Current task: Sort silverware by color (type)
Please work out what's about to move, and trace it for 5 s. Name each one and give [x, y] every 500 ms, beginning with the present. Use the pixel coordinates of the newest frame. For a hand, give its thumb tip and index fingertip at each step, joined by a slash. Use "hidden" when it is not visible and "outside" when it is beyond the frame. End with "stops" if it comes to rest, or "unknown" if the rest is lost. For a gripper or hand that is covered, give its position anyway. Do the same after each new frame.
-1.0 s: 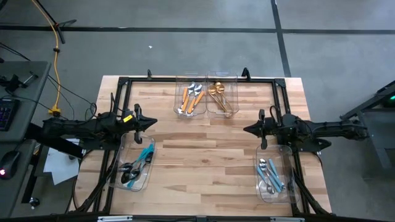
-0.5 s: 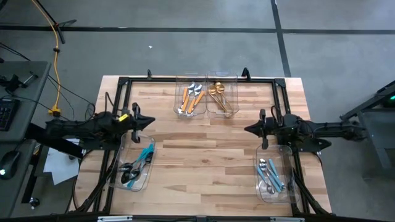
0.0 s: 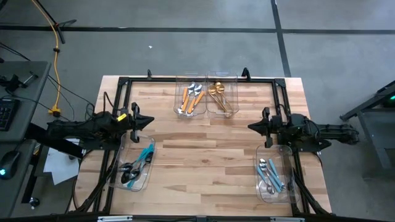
human hand: outside outside outside outside outside outside outside outside [0, 164]/[7, 159] [0, 155]/[10, 148] [0, 156]/[9, 149]

